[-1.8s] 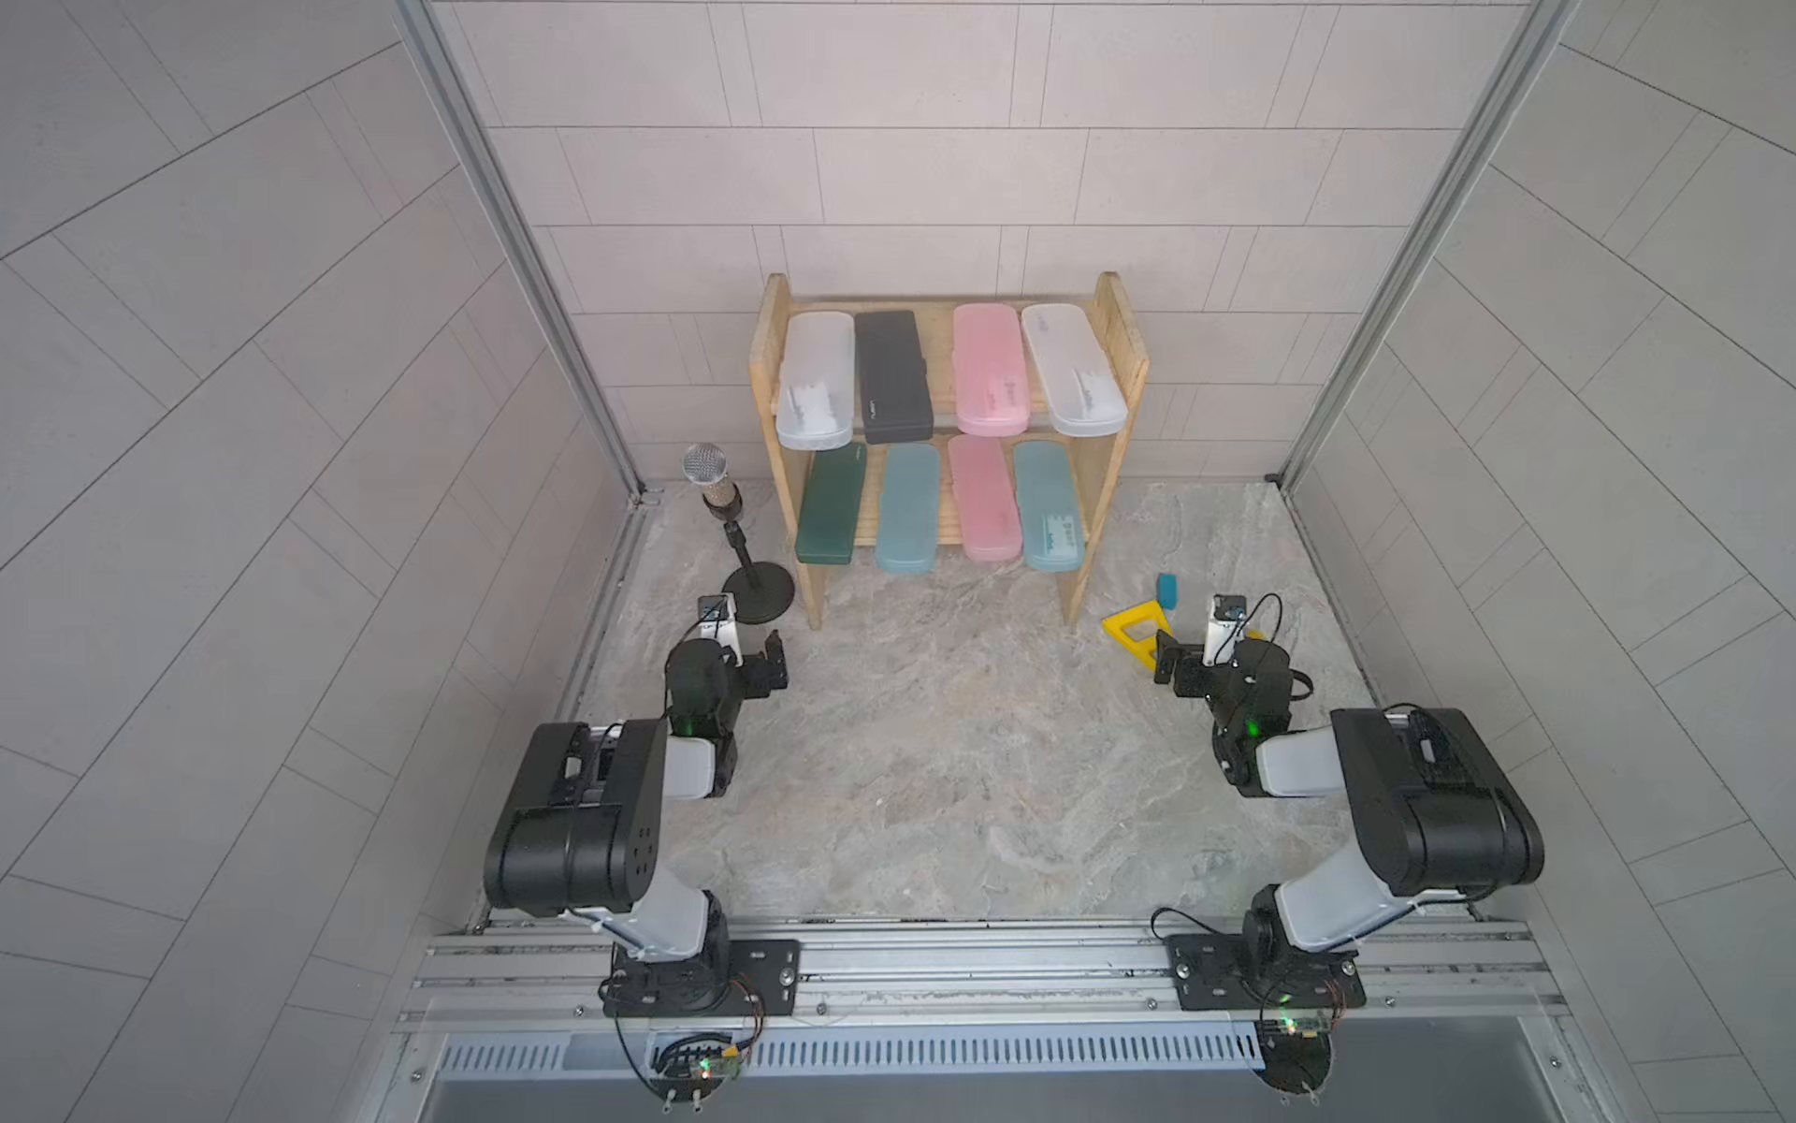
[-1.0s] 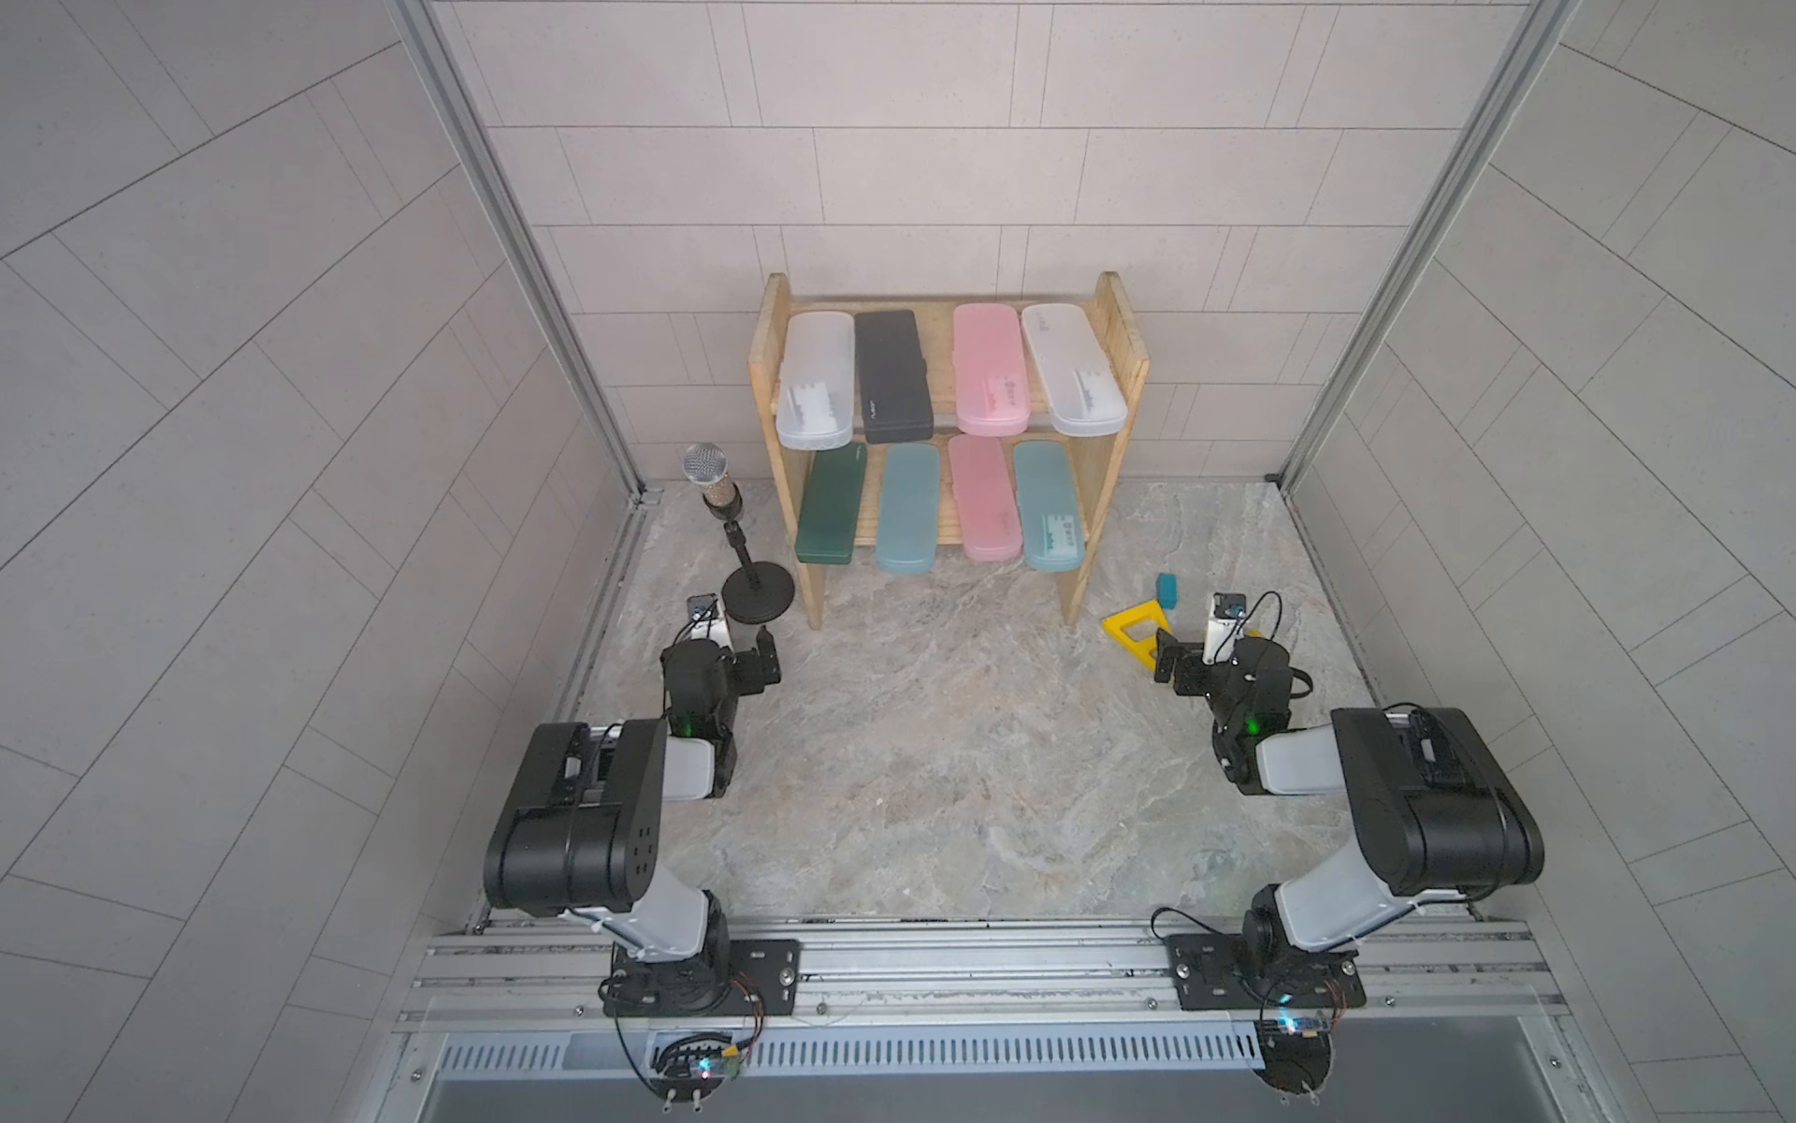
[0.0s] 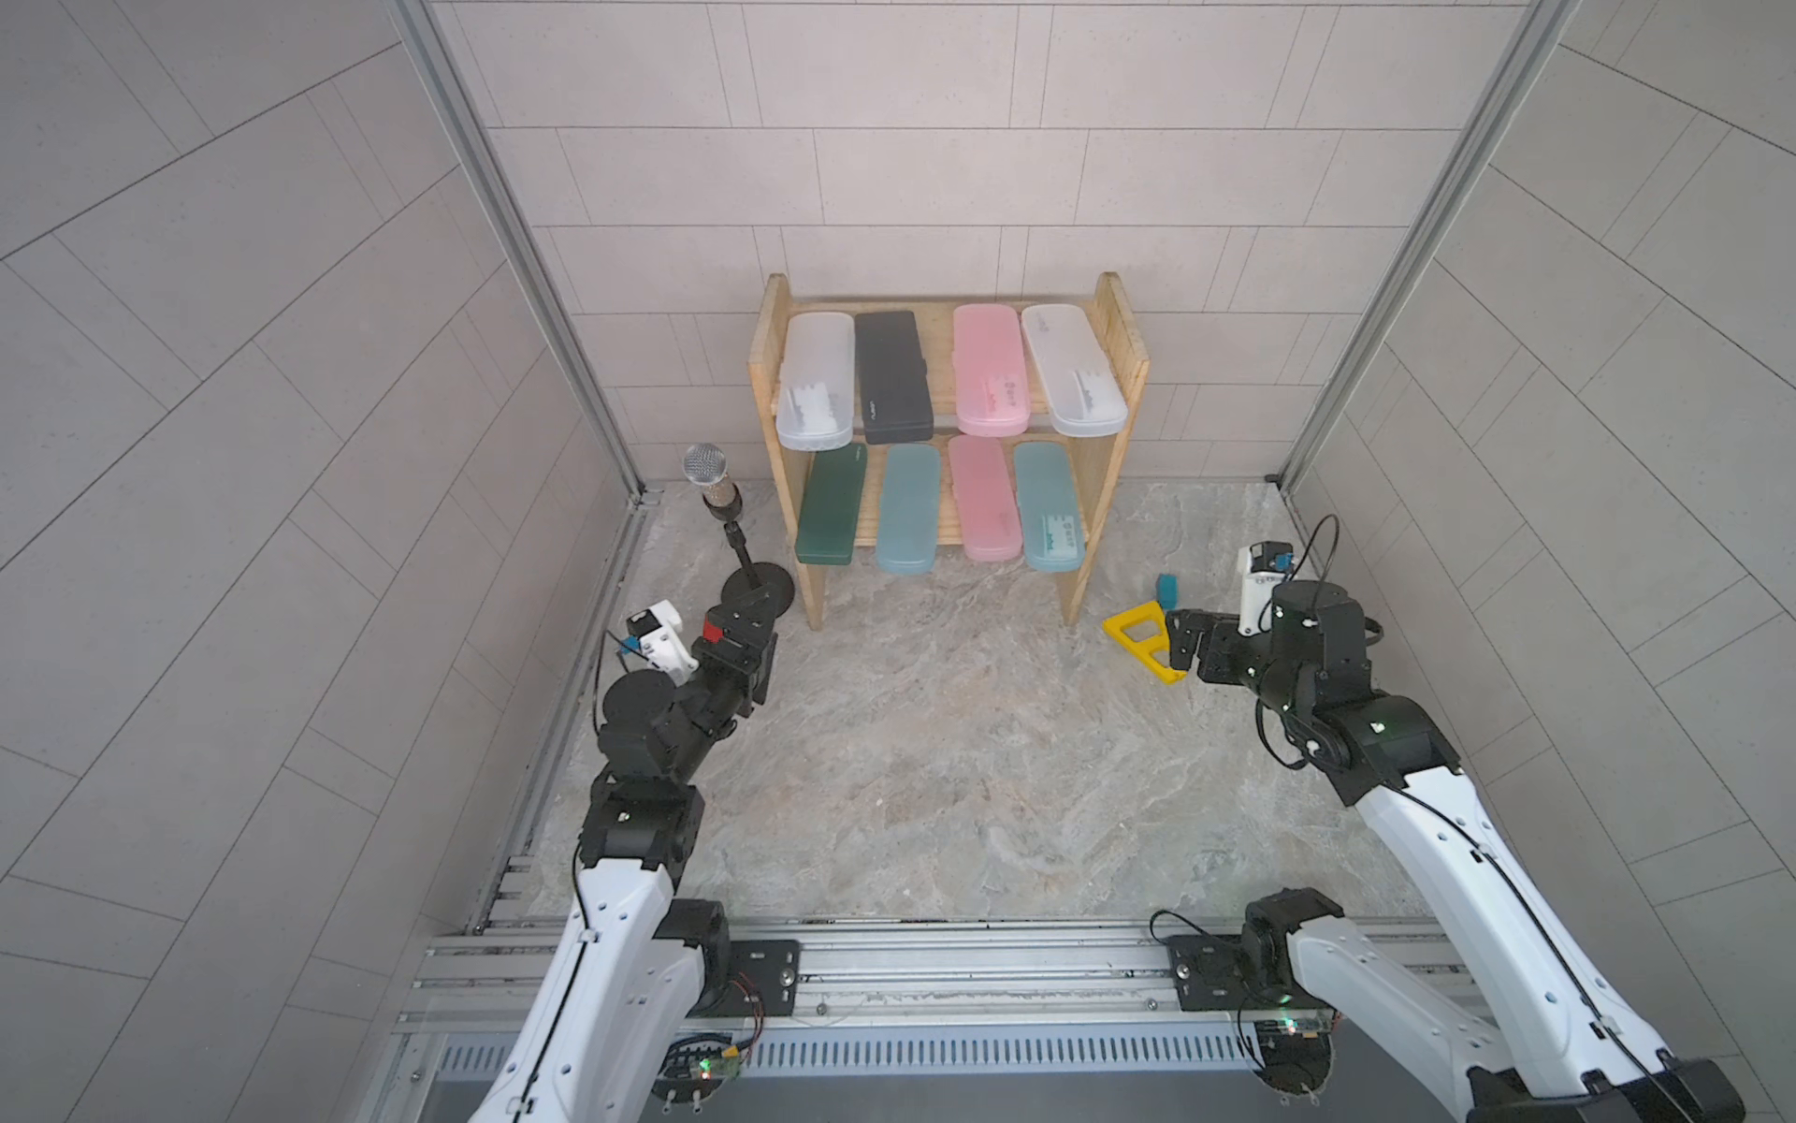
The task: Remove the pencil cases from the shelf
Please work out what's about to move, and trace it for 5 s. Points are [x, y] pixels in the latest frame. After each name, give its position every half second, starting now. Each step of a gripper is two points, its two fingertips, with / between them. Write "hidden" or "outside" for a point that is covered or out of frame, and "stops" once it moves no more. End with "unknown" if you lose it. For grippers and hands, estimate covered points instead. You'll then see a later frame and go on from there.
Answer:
dark green pencil case: [831, 500] [831, 500] [831, 500] [831, 500] [819, 514] [807, 528] [789, 559] [786, 584] [783, 609] stops
left gripper: [744, 606]/[772, 629] [817, 564]/[814, 618] [822, 528]/[819, 576] [822, 536]/[822, 559] [807, 553]/[808, 574] [792, 570]/[794, 589] [775, 612]/[777, 629] [772, 643]/[776, 658] [769, 674]/[775, 688] stops
right gripper: [1170, 612]/[1173, 649] [1156, 626]/[1162, 663] [1145, 623]/[1151, 660] [1142, 620]/[1148, 657] [1132, 623]/[1144, 664] [1122, 626]/[1140, 671] [1100, 634]/[1128, 688] [954, 623]/[984, 678] [808, 612]/[839, 668] [755, 626]/[786, 676] [752, 624]/[778, 672]

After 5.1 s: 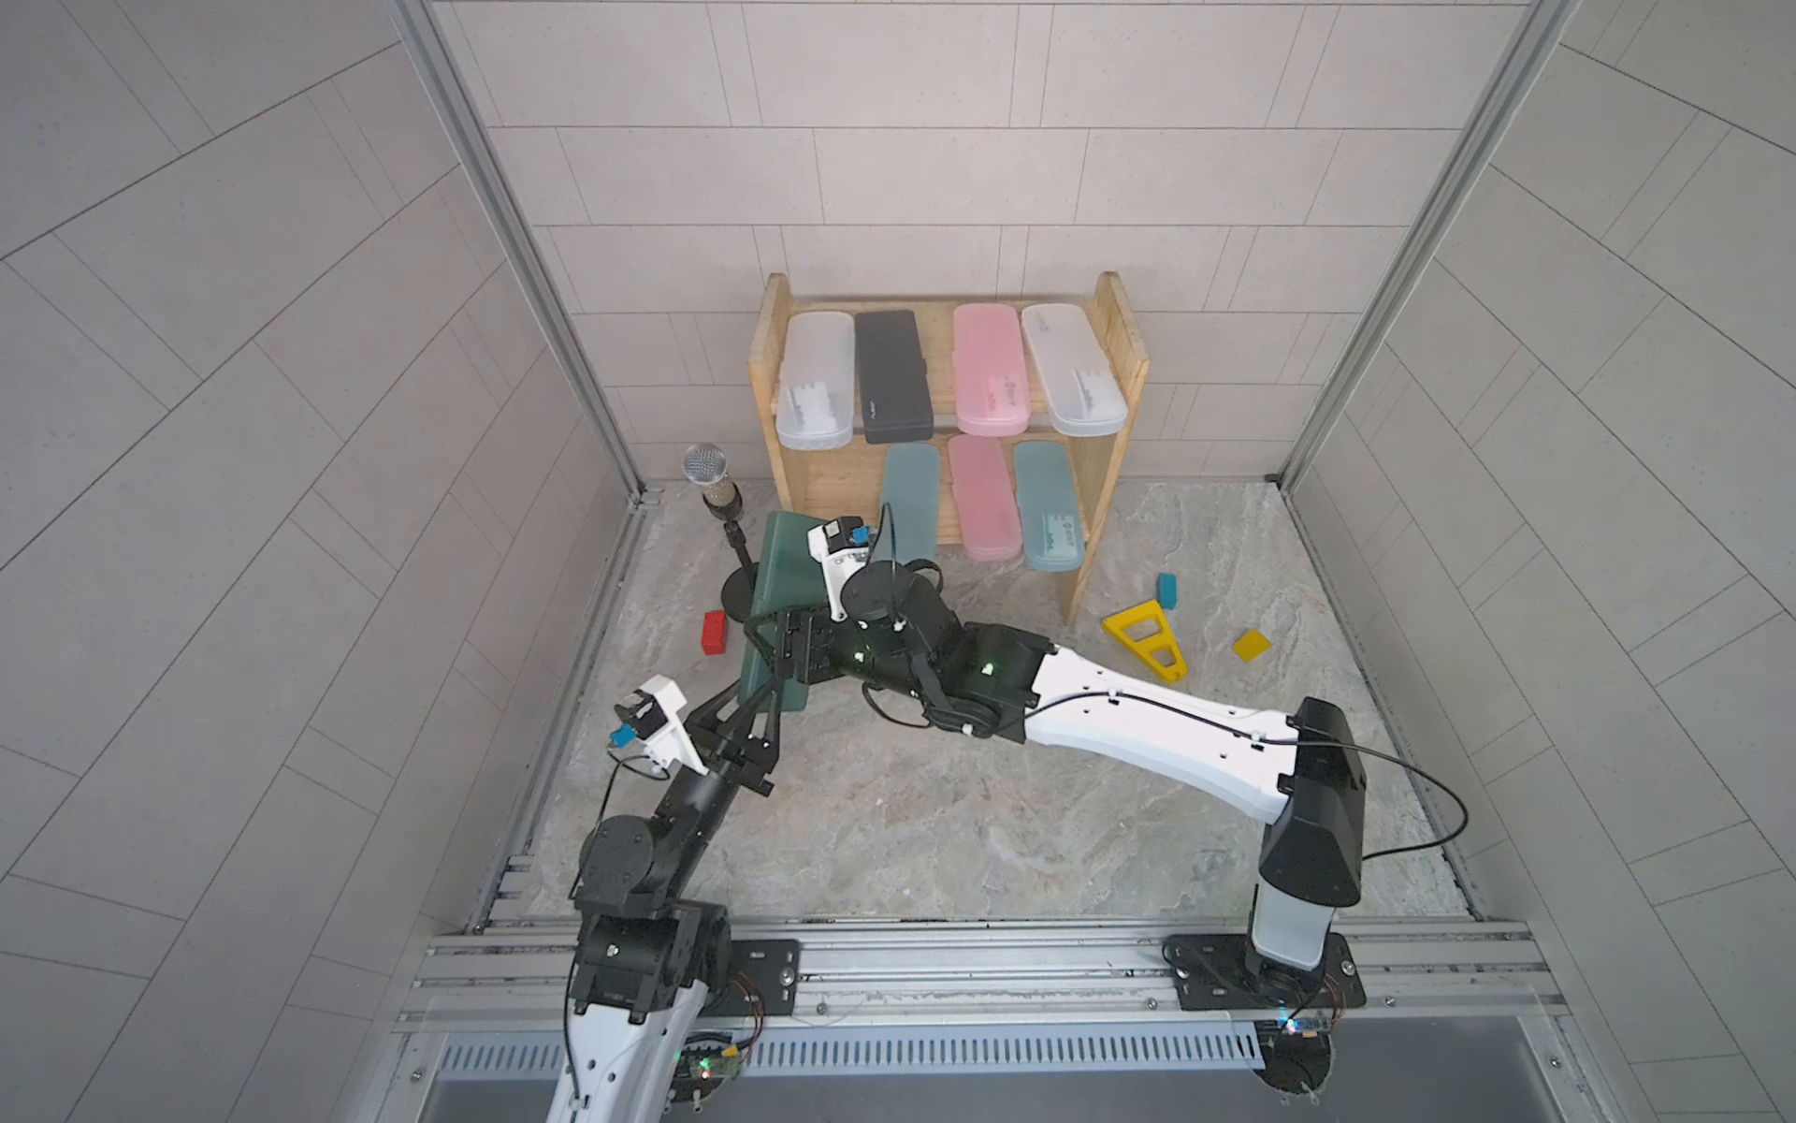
dark green pencil case: [786, 609] [884, 637] [1114, 733] [1116, 735] [1116, 727] [1124, 711] [1136, 712] stops
left gripper: [772, 674]/[780, 688] [735, 665]/[791, 677] [732, 646]/[780, 632] [780, 630]/[799, 640] [812, 615]/[813, 645] [820, 609]/[817, 643] [822, 605]/[819, 641] [859, 591]/[851, 628] [894, 561]/[883, 595] [905, 535]/[893, 573] [902, 533]/[895, 559]
right gripper: [752, 623]/[777, 671] [848, 649]/[870, 691] [1080, 738]/[1097, 772] [1082, 721]/[1090, 758] [1083, 700]/[1086, 741] [1090, 682]/[1093, 724] [1100, 682]/[1105, 722] [1124, 663]/[1131, 704] [1139, 643]/[1151, 687] stops

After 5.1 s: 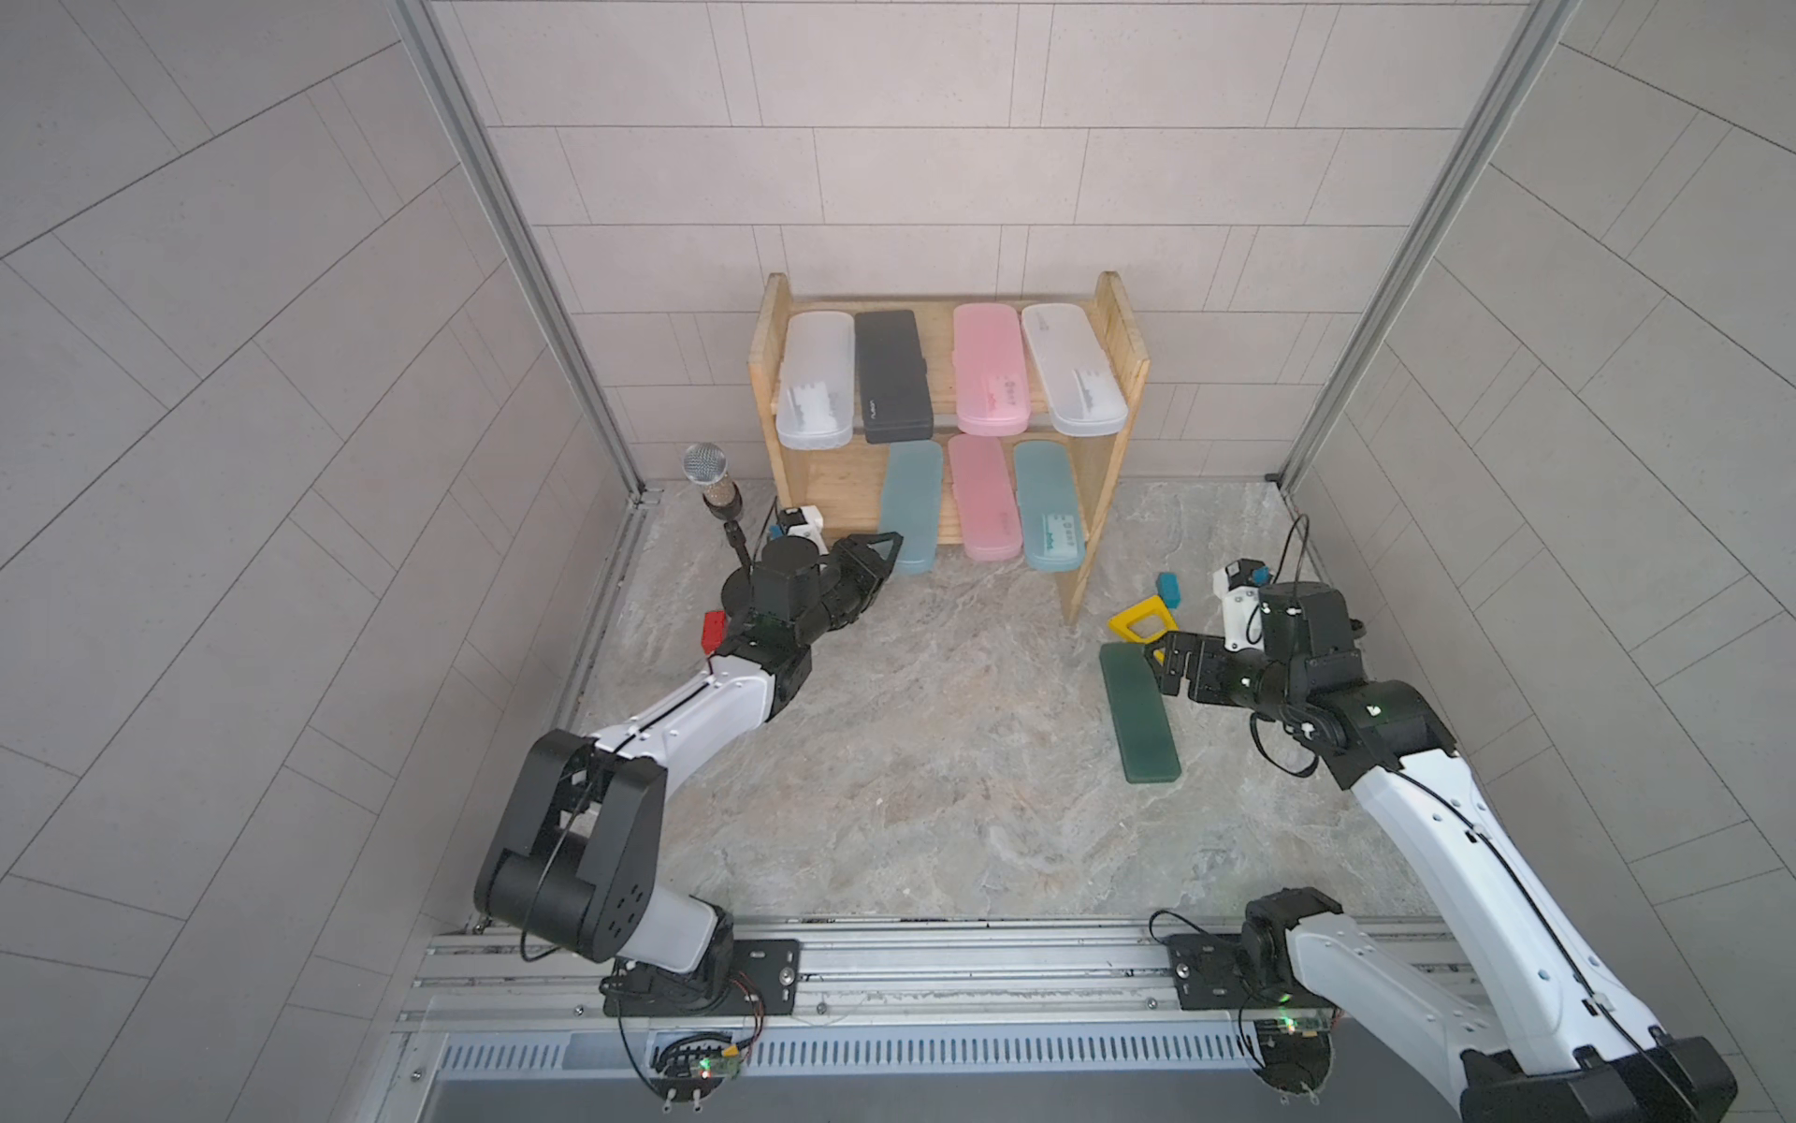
plain light blue pencil case: [912, 503] [890, 522] [831, 569] [822, 597] [816, 605] [814, 610] [814, 614] [884, 641] [1000, 686] [1087, 719] [1080, 722]
left gripper: [901, 533]/[895, 556] [881, 556]/[875, 576] [820, 632]/[819, 649] [809, 667]/[809, 684] [802, 680]/[802, 694] [801, 683]/[801, 697] [805, 687]/[805, 701] [795, 678]/[812, 687] [778, 661]/[823, 661] [766, 649]/[831, 643] [763, 651]/[831, 646]
right gripper: [1145, 643]/[1162, 688] [1140, 640]/[1162, 688] [1011, 667]/[1048, 724] [857, 642]/[894, 708] [792, 622]/[823, 688] [769, 619]/[794, 680] [769, 623]/[792, 682] [842, 644]/[861, 700] [965, 679]/[978, 728] [1053, 703]/[1061, 748] [1044, 693]/[1050, 738]

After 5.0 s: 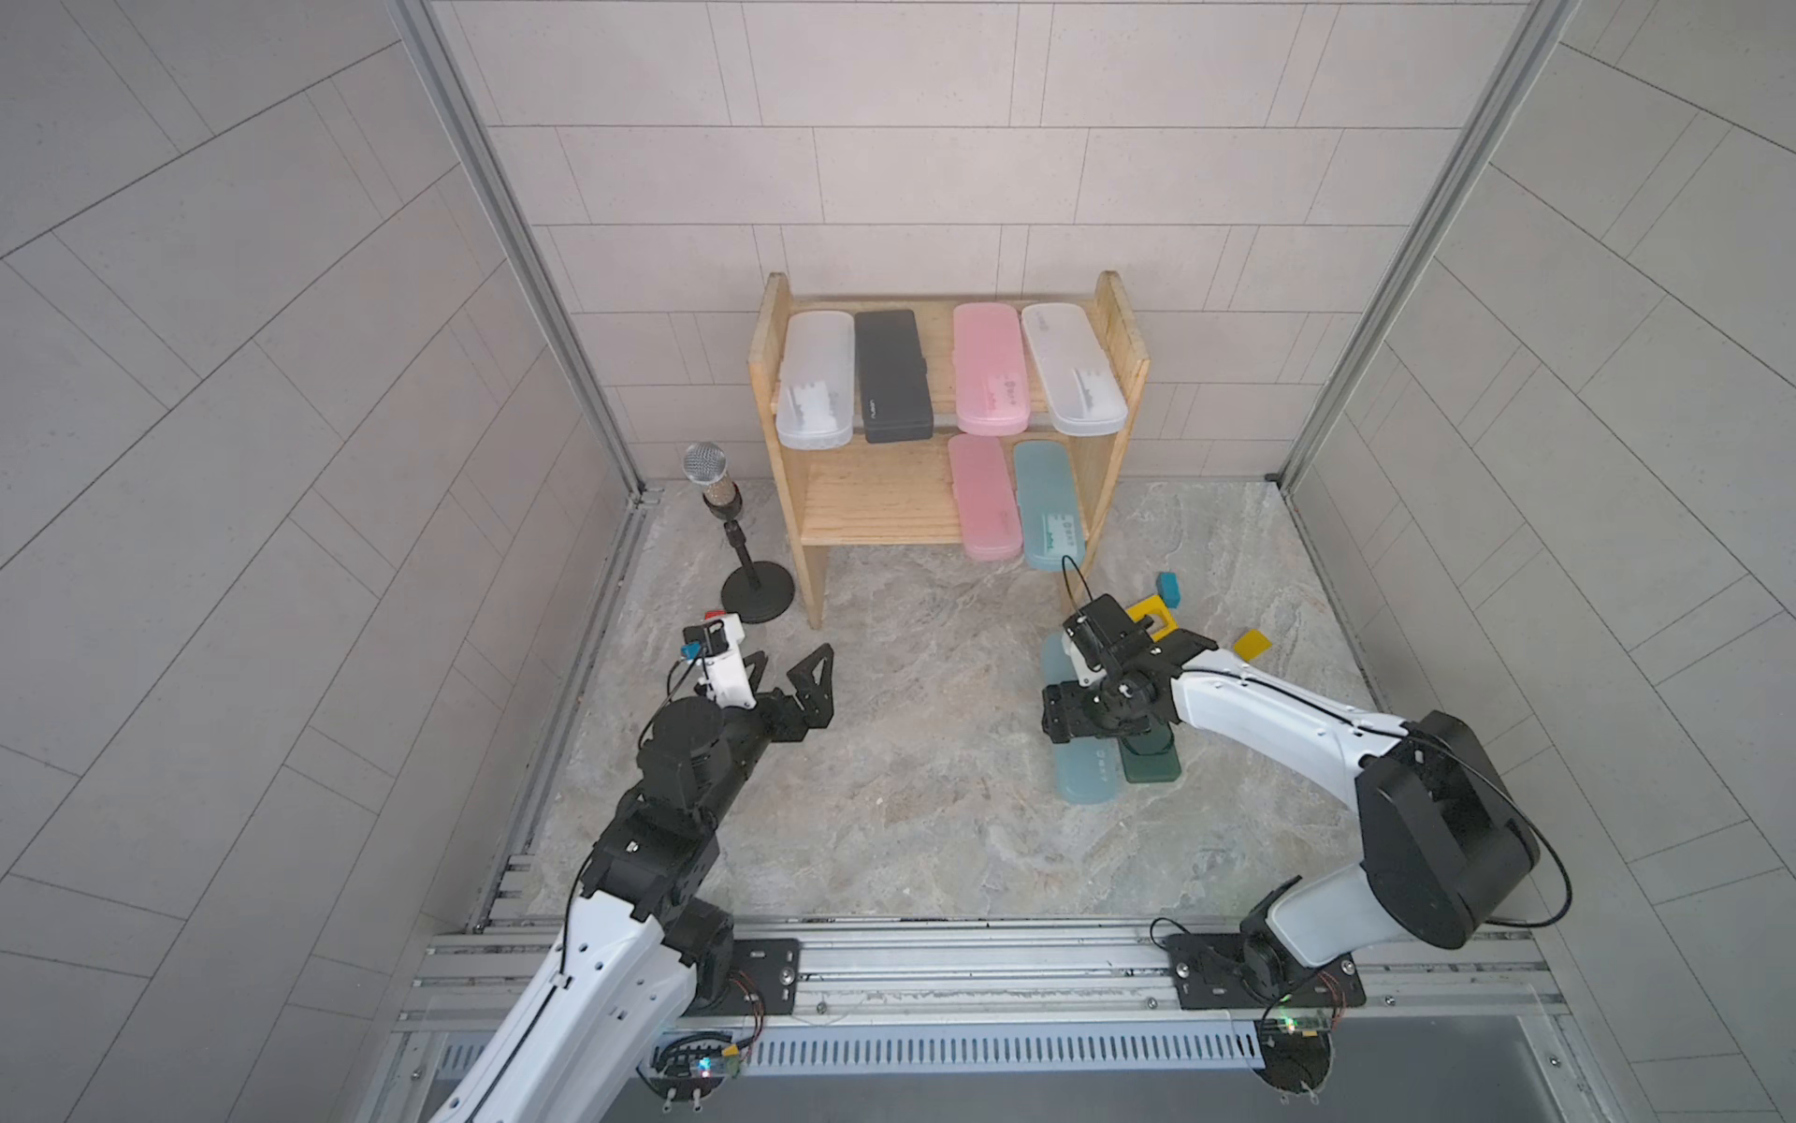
pink pencil case: [985, 497] [985, 497] [985, 497] [985, 497] [985, 497] [985, 497] [985, 497] [987, 492] [962, 508] [901, 558] [850, 609]
left gripper: [763, 651]/[831, 646] [766, 657]/[834, 651] [787, 651]/[841, 652] [878, 606]/[876, 643] [976, 550]/[962, 587] [993, 533]/[979, 573] [999, 522]/[985, 564] [999, 524]/[989, 554] [971, 551]/[963, 573] [906, 616]/[898, 638] [853, 685]/[848, 702]
right gripper: [1044, 693]/[1050, 738] [1044, 693]/[1050, 738] [1042, 689]/[1047, 735] [1057, 666]/[1060, 716] [1120, 643]/[1128, 688] [1131, 640]/[1145, 685] [1134, 651]/[1148, 693] [1135, 651]/[1151, 695] [1128, 647]/[1146, 693] [1078, 647]/[1102, 697] [951, 671]/[982, 730]

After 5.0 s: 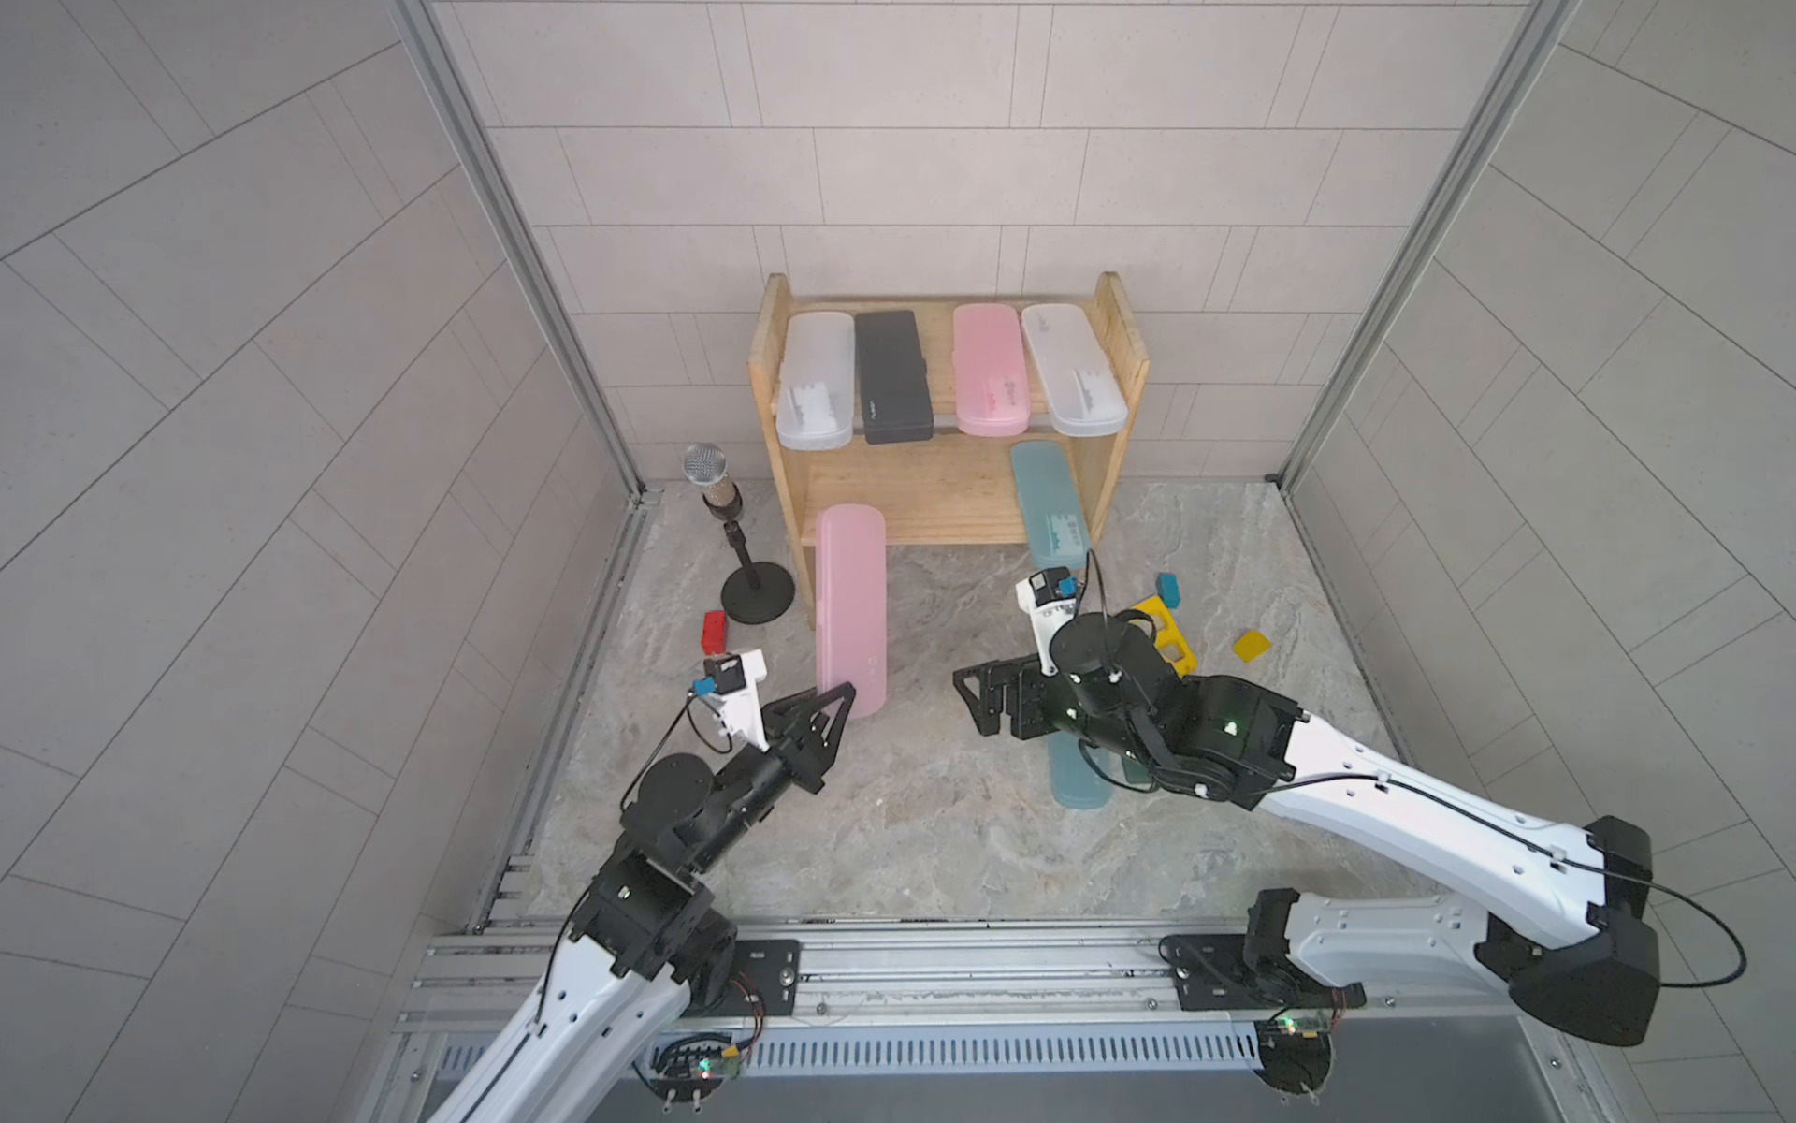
pink pencil case: [850, 609] [845, 634] [839, 634] [859, 646] [1032, 698] [1018, 725] stops
left gripper: [853, 685]/[848, 702] [848, 707]/[842, 724] [842, 710]/[839, 727] [814, 705]/[856, 719] [803, 696]/[856, 701] [807, 692]/[858, 696] [808, 694]/[860, 695] [808, 693]/[862, 693] [881, 663]/[873, 707] [991, 604]/[979, 646] [1047, 553]/[1036, 595]
right gripper: [951, 671]/[982, 730] [842, 637]/[873, 696] [800, 640]/[828, 696] [819, 654]/[845, 705] [998, 685]/[1006, 730] [983, 691]/[991, 738] [982, 693]/[990, 741] [988, 693]/[996, 741] [996, 663]/[1005, 713] [1145, 637]/[1156, 679] [1156, 634]/[1170, 679]

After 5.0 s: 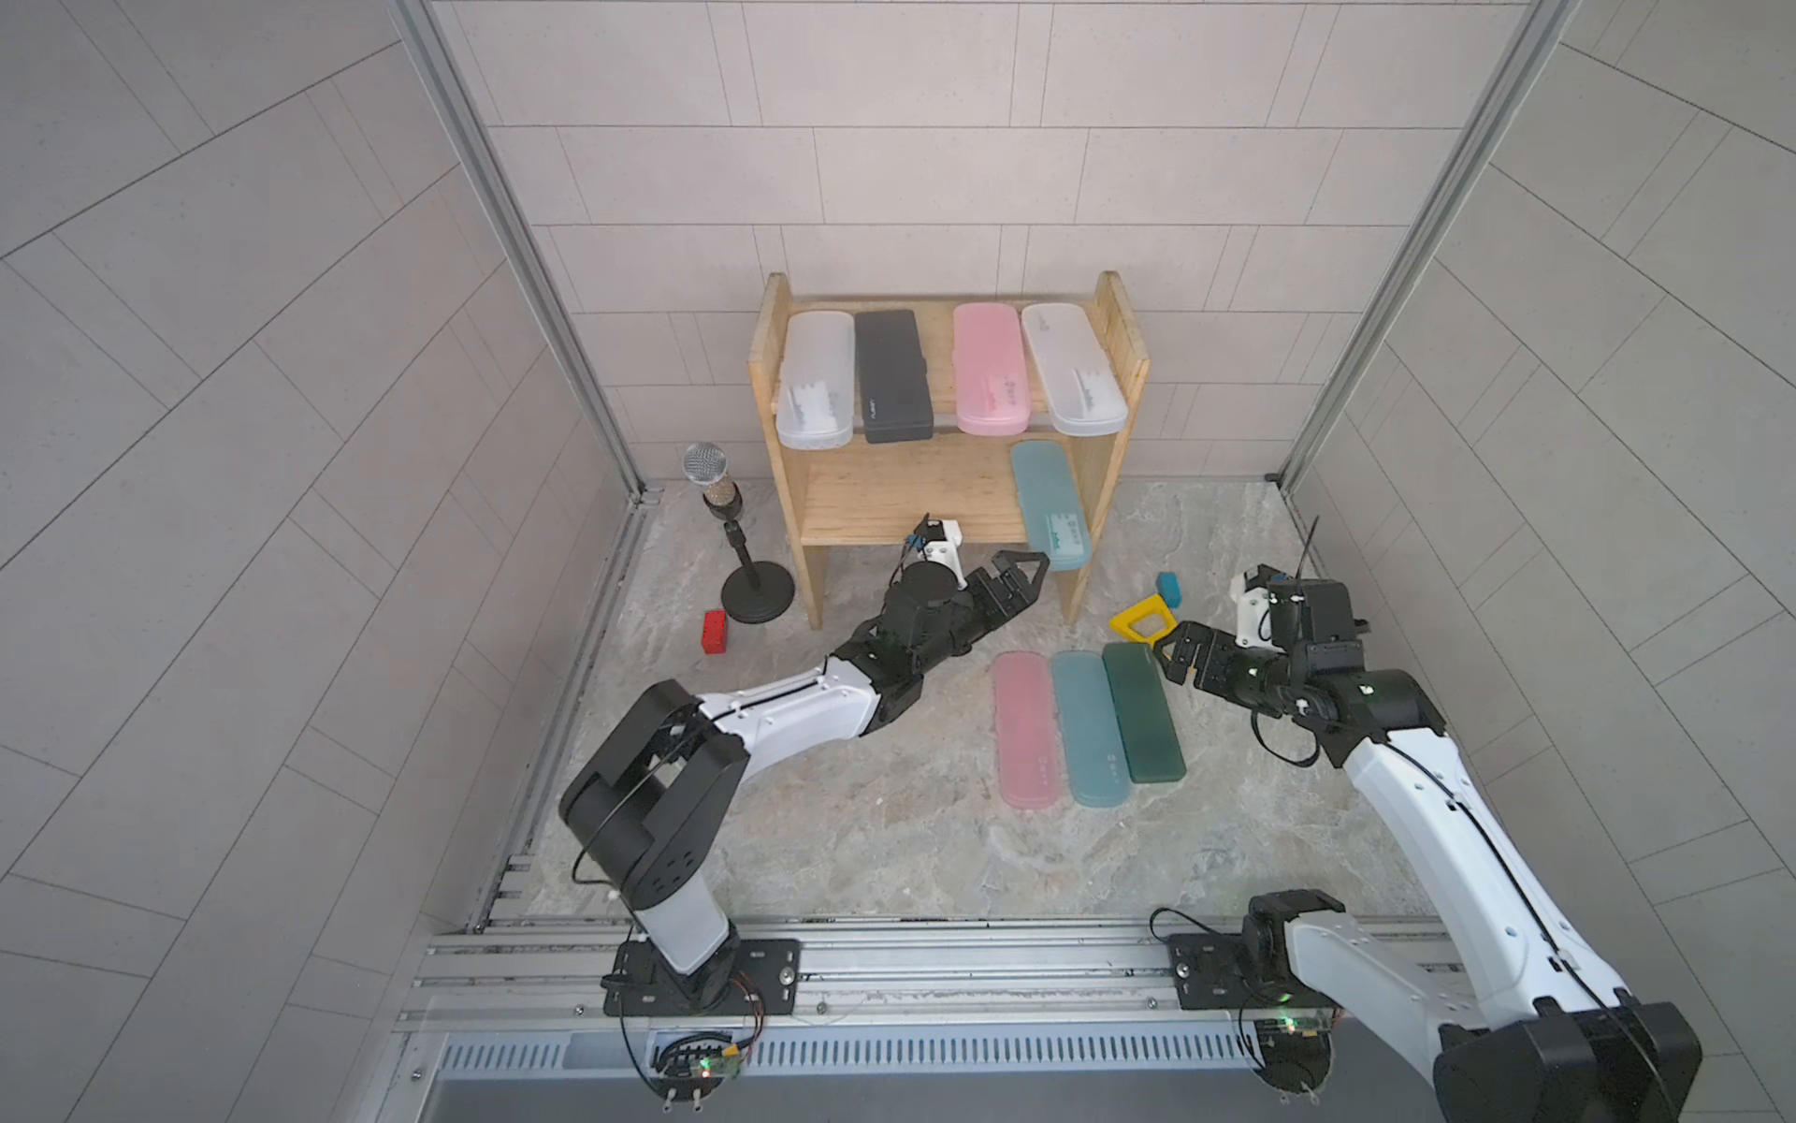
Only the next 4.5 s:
light blue pencil case with label: [1050, 505] [1050, 505] [1050, 503] [1021, 514] [916, 568] [849, 614] [840, 630] [857, 640] [918, 654] [964, 687]
left gripper: [1047, 553]/[1036, 595] [1064, 533]/[1053, 575] [1069, 533]/[1060, 558] [1032, 563]/[1023, 583] [925, 638]/[916, 657] [860, 698]/[854, 716] [850, 717]/[845, 734] [847, 724]/[848, 739] [815, 720]/[852, 729] [785, 704]/[850, 701]
right gripper: [1156, 634]/[1170, 679] [1156, 634]/[1170, 679] [1159, 637]/[1173, 679] [1147, 636]/[1165, 681] [1031, 642]/[1065, 699] [869, 652]/[902, 711] [817, 656]/[848, 712] [810, 658]/[837, 711] [877, 663]/[899, 712] [927, 681]/[938, 728]

